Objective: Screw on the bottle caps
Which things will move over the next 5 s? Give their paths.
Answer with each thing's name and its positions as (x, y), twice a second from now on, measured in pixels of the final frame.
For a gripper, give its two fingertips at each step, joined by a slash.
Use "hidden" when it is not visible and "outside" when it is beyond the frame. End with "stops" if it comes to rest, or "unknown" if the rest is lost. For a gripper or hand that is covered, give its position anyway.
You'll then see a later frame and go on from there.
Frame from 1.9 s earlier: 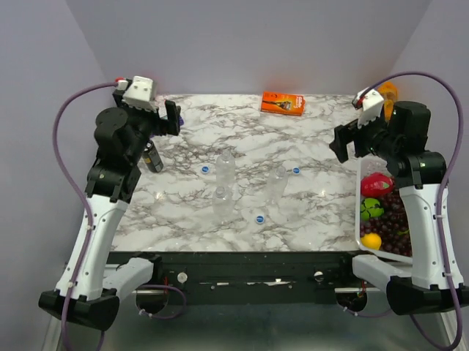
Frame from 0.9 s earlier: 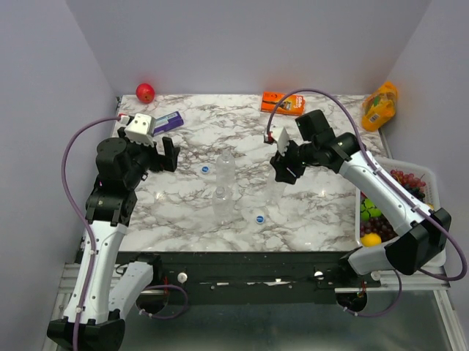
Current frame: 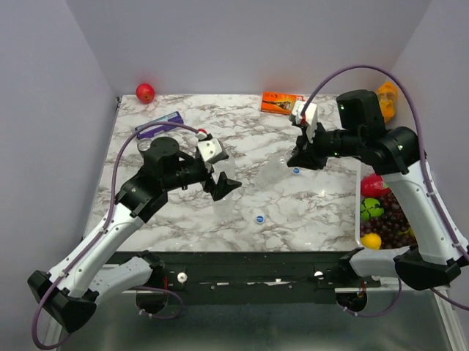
clear plastic bottle: (273, 171) (271, 171) (259, 160) (217, 136) (156, 121) (128, 113) (130, 114) (175, 129) (248, 179) (253, 192) (260, 200)
blue and white bottle cap: (259, 219) (259, 219) (259, 219) (259, 219) (259, 219) hidden hidden hidden (284, 152) (290, 169) (290, 185)
robot's left gripper: (229, 156)/(241, 181) (261, 171)/(267, 198) (268, 181)/(269, 190) (214, 130)/(219, 135) (147, 122)/(153, 123) (141, 127)/(148, 127) (143, 128)/(149, 128) (183, 142)/(188, 145) (256, 189)/(257, 195) (258, 201)/(259, 207) (264, 207)/(264, 214)
robot's right gripper: (289, 160)/(291, 155) (288, 165)/(289, 159) (282, 162)/(284, 155) (277, 163)/(283, 137) (271, 222)/(262, 204) (264, 225)/(255, 213) (262, 225)/(256, 216) (268, 212)/(265, 205) (282, 157)/(283, 145) (288, 174)/(286, 161) (290, 190)/(288, 179)

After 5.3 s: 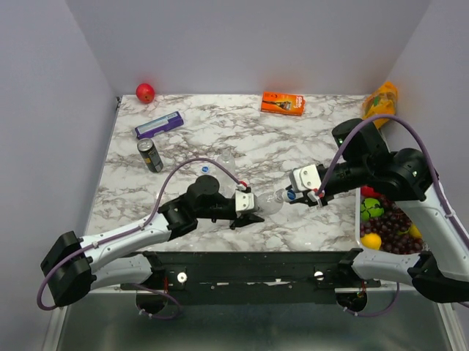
clear plastic bottle: (264, 205) (266, 211) (266, 210) (266, 210) (267, 208) (269, 202) (270, 195) (271, 191) (272, 187) (272, 184) (272, 177)
blue and white bottle cap: (289, 195) (291, 199) (289, 201) (288, 200) (289, 198) hidden hidden hidden (288, 168) (289, 165) (287, 158)
robot's left gripper: (265, 213)/(265, 220) (268, 217)/(268, 224) (269, 216)/(269, 223) (266, 214)/(267, 221) (267, 217)/(268, 223) (266, 210)/(268, 216) (268, 205)/(270, 210) (274, 200)/(277, 205) (273, 197)/(275, 203) (273, 195)/(276, 201) (275, 189)/(278, 195)
robot's right gripper: (290, 200)/(286, 189) (292, 206)/(288, 195) (288, 205)/(285, 195) (285, 207)/(282, 197) (286, 203)/(288, 196) (282, 186)/(287, 182) (281, 178)/(287, 173) (279, 172)/(292, 148) (290, 185)/(291, 153) (284, 190)/(282, 158) (289, 193)/(288, 161)

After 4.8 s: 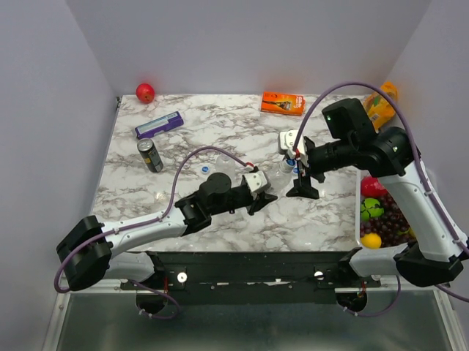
clear plastic bottle: (273, 182) (270, 170) (273, 173) (274, 176) (275, 173) (275, 165) (276, 165) (277, 166) (276, 163) (277, 171) (277, 172)
blue and white bottle cap: (289, 163) (283, 149) (287, 151) (291, 157) (291, 153) (290, 145) (292, 146) (293, 148) (287, 143) (293, 153) (294, 155)
robot's left gripper: (275, 190)/(277, 196) (275, 183)/(278, 188) (275, 184)/(278, 189) (277, 187)/(279, 193) (275, 178)/(278, 183) (279, 173)/(282, 178) (280, 178)/(283, 184) (278, 177)/(281, 183) (277, 179)/(280, 184) stops
robot's right gripper: (286, 194)/(284, 161) (300, 199)/(303, 167) (287, 177)/(294, 146) (279, 185)/(282, 154) (292, 193)/(298, 163) (289, 167)/(302, 136) (279, 173)/(286, 142) (283, 177)/(291, 147) (294, 171)/(306, 140) (282, 178)/(286, 146) (285, 179)/(291, 149)

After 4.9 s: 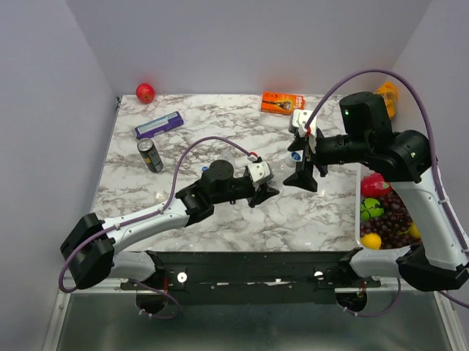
clear plastic bottle: (278, 174) (276, 163) (277, 158) (278, 158) (278, 159) (271, 155) (257, 146) (257, 147) (265, 157) (270, 168) (271, 170)
blue and white bottle cap: (295, 157) (291, 146) (298, 148) (301, 154) (299, 156) (293, 153) (282, 146) (282, 148) (288, 157) (294, 169) (295, 170)
robot's left gripper: (277, 184)/(279, 189) (272, 170)/(275, 175) (275, 157)/(276, 164) (262, 157)/(263, 164) (261, 156)/(262, 163) (260, 156)/(261, 163) (246, 141)/(248, 148) (227, 123)/(229, 129) (245, 149)/(246, 155) (255, 163)/(254, 170) (256, 164)/(256, 171)
robot's right gripper: (284, 181)/(288, 150) (299, 183)/(308, 157) (310, 160)/(319, 127) (302, 167)/(304, 139) (299, 172)/(299, 150) (297, 166)/(298, 151) (283, 148)/(285, 141) (277, 118)/(278, 119) (310, 149)/(315, 129) (310, 166)/(315, 144) (302, 180)/(301, 159)

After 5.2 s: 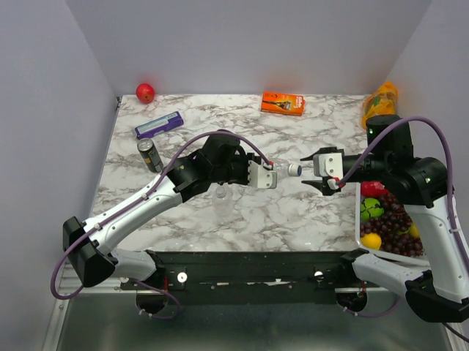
clear plastic bottle: (271, 169) (272, 167) (271, 162) (266, 147) (268, 137) (277, 134) (294, 137) (320, 145) (324, 145) (328, 146) (330, 146)
blue and white bottle cap: (295, 170) (296, 169) (292, 159) (287, 136) (284, 119) (289, 113) hidden hidden hidden hidden hidden
robot's left gripper: (256, 164)/(256, 171) (257, 163)/(256, 170) (252, 157)/(253, 164) (253, 143)/(256, 149) (262, 149)/(266, 154) (273, 153)/(277, 159) (250, 131)/(269, 152) (230, 122)/(250, 144) stops
robot's right gripper: (302, 181)/(300, 160) (296, 176)/(295, 160) (289, 164)/(291, 155) (286, 126)/(293, 118) (285, 134)/(292, 120) (273, 121)/(275, 115) (295, 108)/(302, 102) (314, 125)/(321, 122) (322, 126)/(330, 123) (324, 128)/(331, 125) (322, 129)/(334, 125)

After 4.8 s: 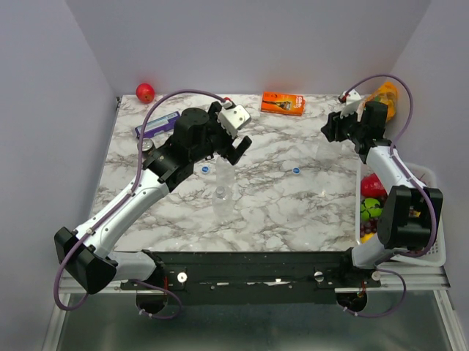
clear plastic bottle: (223, 204) (223, 204) (223, 204) (223, 204) (223, 204) (223, 204) (230, 200) (241, 191) (253, 182) (255, 174) (233, 144)
robot's left gripper: (231, 122)/(250, 144) (231, 122)/(250, 144) (231, 121)/(250, 143) (214, 114)/(236, 132) (151, 113)/(180, 118) (144, 126)/(174, 130) (169, 135)/(193, 148) (232, 170)/(241, 195) (257, 170)/(264, 195) (261, 171)/(265, 189) (239, 139)/(249, 156)
robot's right gripper: (323, 129)/(334, 125) (322, 130)/(336, 124) (322, 128)/(339, 122) (326, 100)/(346, 91) (231, 187)/(231, 162) (217, 201)/(216, 182) (221, 190)/(221, 185) (255, 155)/(256, 149) (257, 158)/(257, 153) (258, 154)/(260, 140) (280, 112)/(291, 99)

